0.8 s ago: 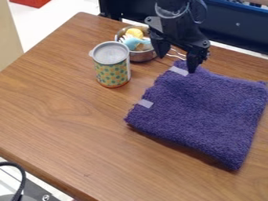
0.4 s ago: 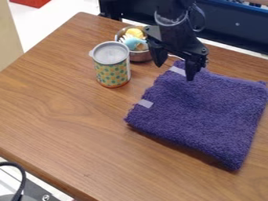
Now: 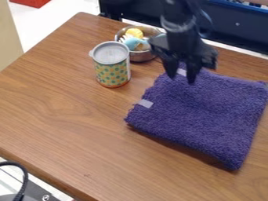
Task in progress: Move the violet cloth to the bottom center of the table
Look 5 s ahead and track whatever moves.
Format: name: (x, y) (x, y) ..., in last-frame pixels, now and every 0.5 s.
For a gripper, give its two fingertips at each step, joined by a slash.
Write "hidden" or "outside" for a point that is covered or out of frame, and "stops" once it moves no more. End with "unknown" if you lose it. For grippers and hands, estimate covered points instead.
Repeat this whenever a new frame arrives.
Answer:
violet cloth: (204, 111) (204, 111) (202, 116) (193, 129) (180, 144) (166, 147) (147, 147) (127, 147) (114, 148) (114, 151) (113, 153)
black robot gripper: (172, 78)/(191, 83) (191, 98)/(201, 101) (199, 115)/(204, 117) (191, 128)/(195, 130) (179, 141)/(184, 143) (166, 146)/(171, 148) (146, 146)/(151, 148) (126, 146)/(131, 148) (113, 144)/(120, 147) (110, 140)/(125, 144) (107, 136)/(129, 141)

